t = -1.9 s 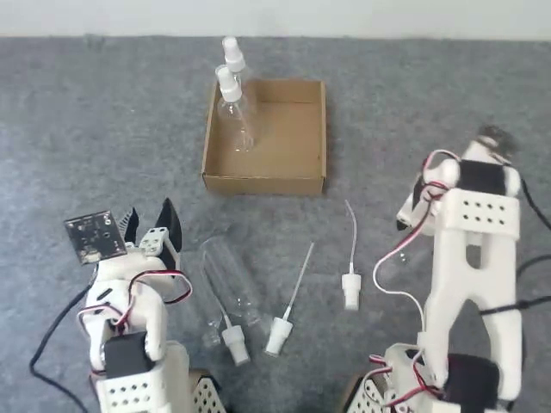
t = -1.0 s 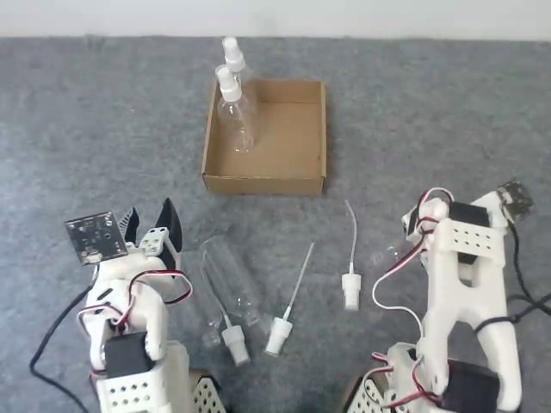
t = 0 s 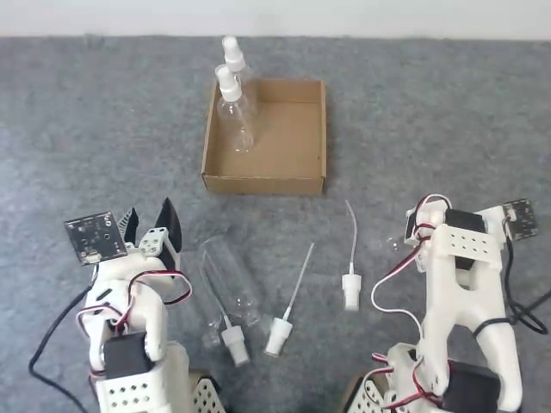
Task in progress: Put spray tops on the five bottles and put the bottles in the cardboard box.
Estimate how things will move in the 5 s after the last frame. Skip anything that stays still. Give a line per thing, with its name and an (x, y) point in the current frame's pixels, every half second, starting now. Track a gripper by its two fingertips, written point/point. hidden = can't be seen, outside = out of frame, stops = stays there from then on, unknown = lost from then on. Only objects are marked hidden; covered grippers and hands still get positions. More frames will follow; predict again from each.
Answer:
clear plastic bottle: (416, 243) (415, 247) (413, 252) stops
right gripper: (417, 231)/(429, 262) (416, 228)/(430, 261) (415, 226)/(430, 260) (419, 200)/(440, 236) (413, 222)/(448, 237) (408, 251)/(448, 244) (410, 261)/(444, 243) (411, 272)/(440, 243) (409, 273)/(434, 240) (406, 272)/(428, 239) (401, 271)/(426, 238)

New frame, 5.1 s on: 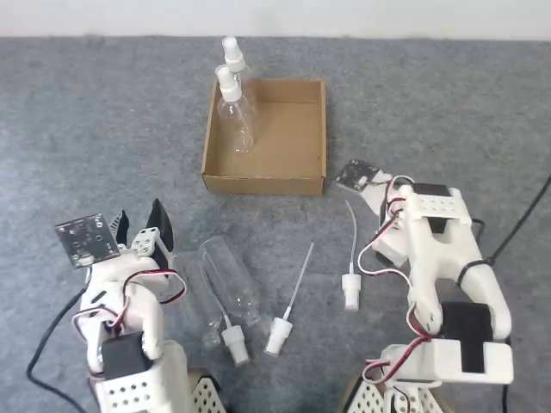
clear plastic bottle: (412, 253) (393, 251) (389, 251) (388, 252) (387, 253) (387, 254) (387, 255) (391, 248) (395, 243) (397, 239) (397, 238)
right gripper: (399, 271)/(425, 238) (379, 268)/(408, 238) (377, 267)/(405, 237) (376, 268)/(404, 238) (376, 269)/(403, 240) (375, 271)/(403, 241) (373, 272)/(404, 242) (375, 259)/(409, 236) (374, 245)/(411, 229) (372, 233)/(413, 224) (371, 225)/(413, 221)

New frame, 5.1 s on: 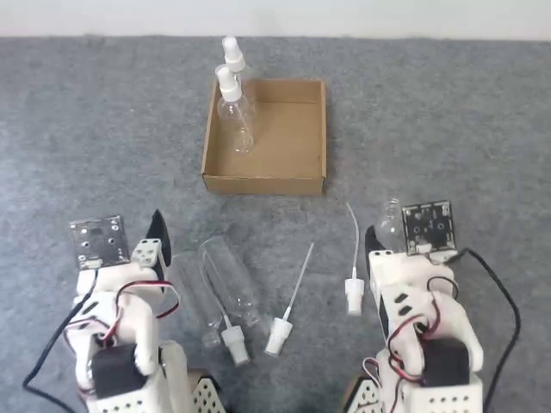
clear plastic bottle: (397, 238) (425, 231) (437, 233) stops
white spray top with tube: (288, 307) (288, 307) (288, 307) (285, 307) (282, 306) (278, 304) (272, 297) (258, 274) (247, 258) (236, 245) (224, 231)
left gripper: (121, 217)/(158, 209) (160, 225)/(192, 221) (241, 243)/(269, 255) (253, 256)/(278, 270) (264, 270)/(287, 285) (273, 280)/(292, 295) (267, 276)/(280, 281) (246, 252)/(257, 252) (219, 236)/(235, 233) (191, 222)/(215, 216) (163, 208)/(194, 199)
right gripper: (371, 225)/(413, 221) (402, 216)/(445, 219) (414, 215)/(457, 220) stops

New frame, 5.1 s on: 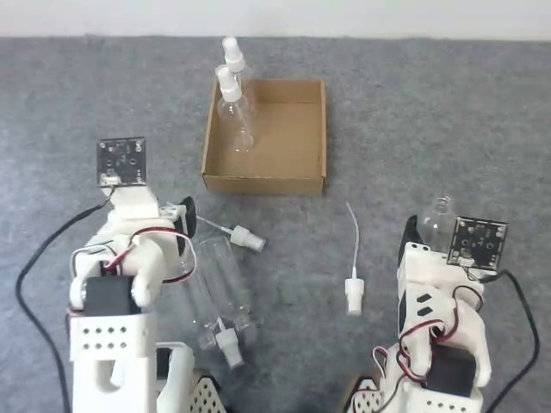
left gripper: (158, 206)/(189, 196) (160, 206)/(191, 216) (191, 220)/(219, 247) (231, 226)/(238, 261) (243, 231)/(246, 270) (244, 229)/(249, 265) (244, 224)/(249, 250) (244, 219)/(249, 234) (247, 204)/(252, 220) (250, 190)/(256, 206) (244, 172)/(254, 185)

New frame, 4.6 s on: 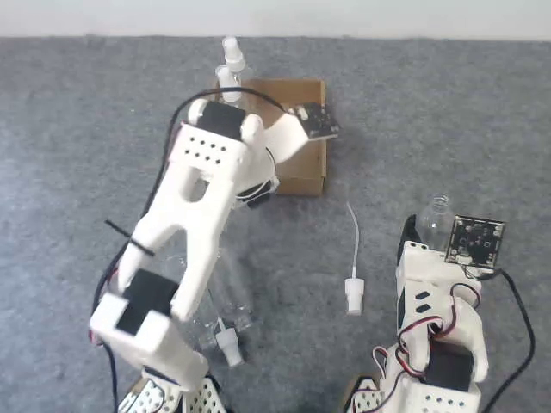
clear plastic bottle: (436, 231) (432, 231) (411, 230) (384, 230) (358, 230) (329, 232) (295, 243) (287, 247) (283, 250) stops
white spray top with tube: hidden hidden hidden hidden hidden (214, 160) (209, 158) (214, 163) (224, 171) (238, 184) (252, 196)
left gripper: (251, 188)/(257, 203) (242, 168)/(253, 181) (232, 157)/(252, 163) (218, 143)/(241, 147) (204, 128)/(230, 132) (190, 117)/(219, 118) (177, 119)/(209, 118) (181, 123)/(212, 123) (196, 131)/(224, 133) (215, 144)/(243, 146) (235, 157)/(262, 158)
right gripper: (413, 214)/(456, 219) (410, 214)/(453, 219) (385, 213)/(431, 220) (357, 217)/(402, 217) (330, 220)/(374, 213) (300, 226)/(341, 211) (264, 239)/(300, 214) (257, 244)/(292, 217) (252, 249)/(286, 220) stops

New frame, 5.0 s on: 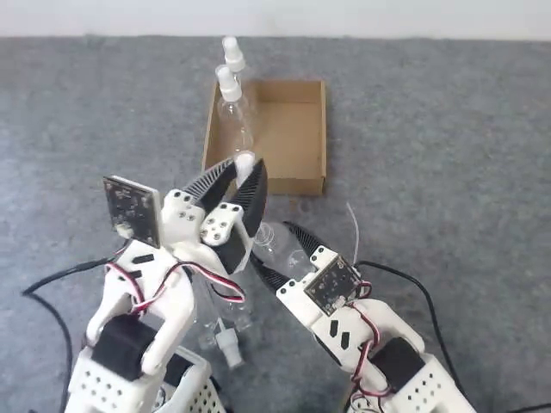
clear plastic bottle: (283, 250) (293, 245) (302, 240) (308, 237) (318, 231) (325, 226) (325, 226) (323, 227) (322, 227) (328, 226) (338, 223)
white spray top with tube: (252, 196) (270, 203) (287, 209) (295, 212) (305, 210) (313, 204) (313, 204) (312, 204) (312, 205) (317, 205) (331, 200)
left gripper: (235, 157)/(262, 158) (253, 164)/(279, 168) (272, 171)/(297, 177) (278, 176)/(303, 183) (283, 179)/(308, 189) (284, 179)/(310, 191) (287, 183)/(312, 195) (299, 192)/(323, 205) (304, 196)/(328, 212) (266, 182)/(290, 194) (191, 169)/(216, 172)
right gripper: (251, 250)/(284, 221) (262, 243)/(295, 215) (272, 237)/(305, 209) (278, 233)/(312, 204) (287, 226)/(323, 201) (294, 221)/(331, 199) (293, 221)/(331, 199) (291, 220)/(330, 199) (291, 220)/(330, 199) (298, 220)/(337, 200) (310, 212)/(351, 197)

